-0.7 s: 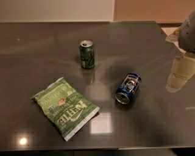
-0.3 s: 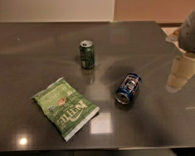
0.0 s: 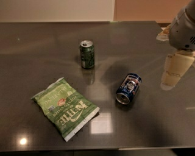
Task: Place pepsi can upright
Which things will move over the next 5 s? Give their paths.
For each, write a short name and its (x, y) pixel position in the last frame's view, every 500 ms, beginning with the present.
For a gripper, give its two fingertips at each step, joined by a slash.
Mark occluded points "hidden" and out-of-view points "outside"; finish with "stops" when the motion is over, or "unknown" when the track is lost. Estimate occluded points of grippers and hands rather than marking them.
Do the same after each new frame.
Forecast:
blue Pepsi can: (128, 88) (128, 88) (128, 88) (128, 88) (128, 88) (128, 88) (128, 88) (126, 86) (125, 82) (123, 80) (123, 78)
robot gripper: (157, 38)/(165, 89) (137, 45)/(157, 93) (122, 54)/(153, 99) (112, 65)/(152, 104) (106, 75)/(150, 107) (106, 81)/(148, 108) (110, 86)/(139, 104) (113, 86)/(133, 99) (111, 80)/(129, 96) (111, 73)/(125, 91) (113, 67)/(123, 87)

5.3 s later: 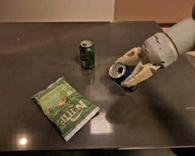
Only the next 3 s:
blue Pepsi can: (123, 77) (125, 76) (127, 76) (129, 77) (131, 77) stops
robot gripper: (115, 64)/(122, 85) (119, 62)/(123, 82) (123, 61)/(125, 80) (128, 62)/(128, 79) (131, 63)/(130, 79) (131, 63)/(132, 80) (128, 60)/(135, 84)

